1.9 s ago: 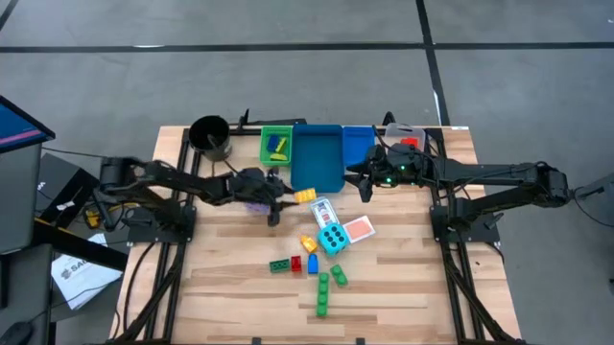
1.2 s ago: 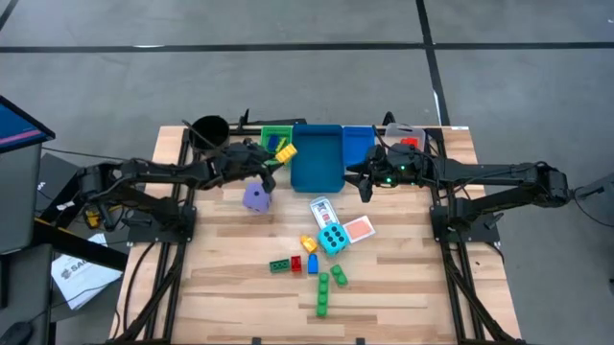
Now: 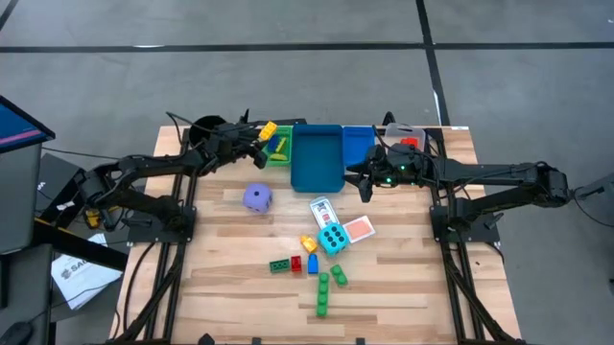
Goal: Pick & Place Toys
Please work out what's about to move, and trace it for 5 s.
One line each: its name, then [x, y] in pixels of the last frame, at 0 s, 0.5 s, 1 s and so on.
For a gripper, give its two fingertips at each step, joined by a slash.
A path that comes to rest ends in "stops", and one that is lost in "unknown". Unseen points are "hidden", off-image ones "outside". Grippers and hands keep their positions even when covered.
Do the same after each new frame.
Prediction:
yellow rectangular block: [268, 131] [268, 142] [269, 148] [277, 150] [278, 147] [279, 148] [280, 151] hidden [279, 152] stops
robot's left gripper: [262, 136]/[267, 140] [260, 152]/[265, 156] [262, 152]/[267, 156] [271, 151]/[276, 155] [270, 148]/[275, 152] [269, 149]/[275, 154] [279, 156]/[284, 161] [295, 175]/[296, 184] [296, 210]/[294, 221] [285, 235]/[282, 248] [280, 247]/[280, 261]

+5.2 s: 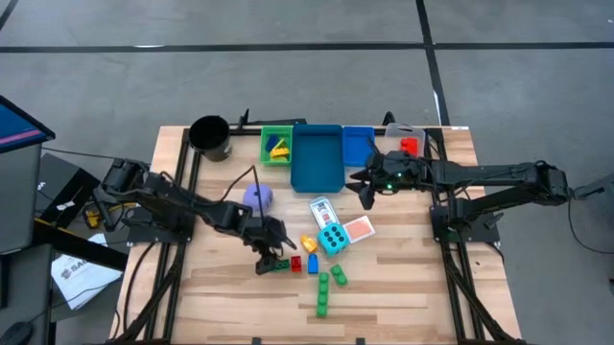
dark green block: [279, 265] [279, 265] [279, 265] [279, 265] [279, 265] [280, 265] [280, 265] [287, 245] [282, 179] [270, 147] [273, 145]
robot's left gripper: [279, 249]/[280, 263] [275, 255]/[278, 270] [275, 253]/[278, 267] [274, 259]/[276, 274] [276, 261]/[278, 275] [275, 264]/[277, 275] [275, 265]/[276, 273] [284, 242]/[286, 250] [278, 182]/[283, 187] [266, 150]/[272, 154] [267, 133]/[274, 136]
robot's right gripper: [345, 185]/[350, 178] [346, 186]/[350, 178] [350, 190]/[354, 181] [348, 198]/[352, 189] [345, 211]/[348, 202] [345, 211]/[348, 202] [346, 211]/[349, 202] [345, 211]/[349, 202] [335, 208]/[337, 199] [326, 207]/[327, 197] [322, 186]/[325, 179]

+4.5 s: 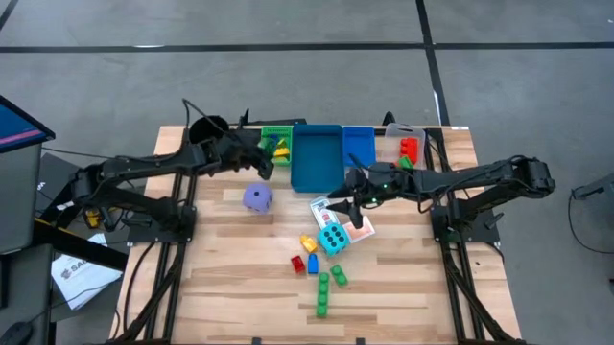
dark green block: [270, 147] [273, 145] [277, 143] [280, 143] stops
robot's left gripper: [266, 150]/[272, 154] [267, 133]/[274, 136] [275, 142]/[280, 145] [273, 141]/[281, 145] [294, 171]/[298, 176] [309, 220]/[309, 227] [304, 236]/[302, 244] [296, 251]/[287, 263] [299, 250]/[287, 265] [302, 260]/[290, 274] [304, 261]/[293, 274]
robot's right gripper: [326, 207]/[327, 197] [322, 186]/[325, 179] [323, 186]/[326, 179] [323, 187]/[326, 180] [323, 187]/[327, 180] [324, 192]/[328, 185] [325, 220]/[327, 212] [332, 230]/[335, 225] stops

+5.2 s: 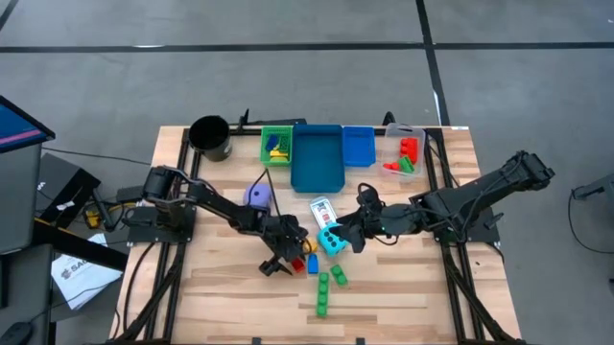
small red block: [297, 264] [296, 267] [296, 262] [289, 220] [279, 170] [269, 137] [274, 142] [270, 143] stops
robot's left gripper: [303, 262]/[292, 276] [300, 268]/[293, 276] [300, 266]/[295, 272] [303, 225]/[299, 233] [283, 164]/[285, 172] [269, 135]/[273, 142] [274, 141]/[278, 147] [270, 136]/[278, 147] [291, 164]/[291, 178] [298, 227]/[290, 243] [309, 242]/[300, 257]

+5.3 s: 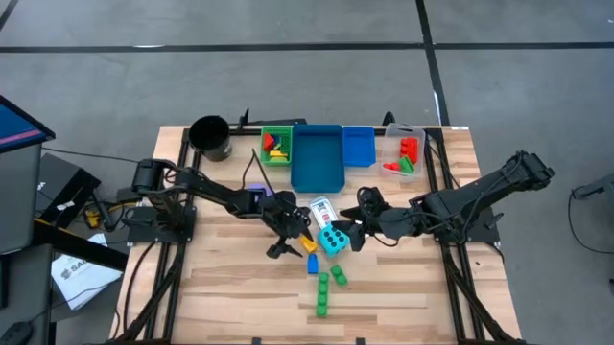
yellow curved block: [309, 243] [309, 243] [309, 243] [309, 244] [309, 244] [309, 244] [309, 245] [309, 245] [309, 245] [309, 239] [310, 216]
robot's left gripper: [312, 243]/[302, 257] [313, 241]/[303, 256] [313, 241]/[303, 255] [310, 238]/[301, 252] [306, 239]/[297, 253] [310, 238]/[302, 253] [310, 242]/[303, 257] [311, 243]/[306, 255] [311, 245]/[308, 253] [312, 242]/[309, 249] [310, 216]/[310, 224]
robot's right gripper: [332, 223]/[340, 214] [333, 223]/[341, 213] [334, 223]/[342, 213] [334, 223]/[342, 213] [334, 222]/[342, 213] [334, 222]/[342, 213] [334, 222]/[342, 213] [334, 222]/[342, 213] [334, 222]/[342, 213] [334, 222]/[342, 213] [350, 214]/[355, 202]

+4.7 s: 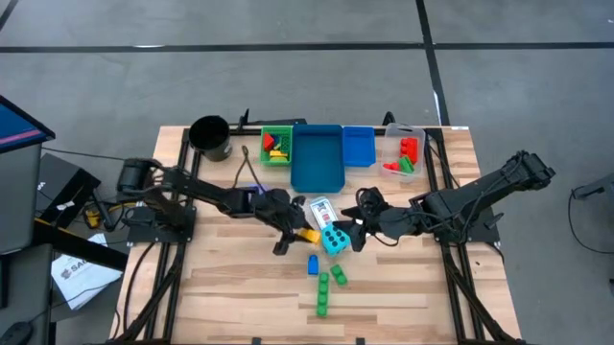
yellow curved block: [310, 235] [310, 204] [313, 170] [315, 142] [320, 159] [319, 170] [319, 168] [320, 174] [322, 176] [323, 177] [328, 174]
robot's left gripper: [314, 234]/[311, 242] [311, 201]/[312, 209] [311, 166]/[315, 172] [312, 135]/[316, 141] [322, 159]/[322, 164] [320, 169]/[318, 173] [320, 169]/[319, 173] [322, 174]/[321, 178] [323, 174]/[321, 178] [324, 164]/[323, 170] [316, 138]/[317, 144]
robot's right gripper: [334, 223]/[341, 213] [371, 195]/[378, 184] [389, 190]/[396, 176] [390, 185]/[397, 172] [364, 177]/[372, 161] [335, 178]/[341, 160] [329, 190]/[332, 172] [323, 193]/[326, 174] [323, 189]/[324, 179] [324, 185]/[324, 185] [332, 180]/[332, 180]

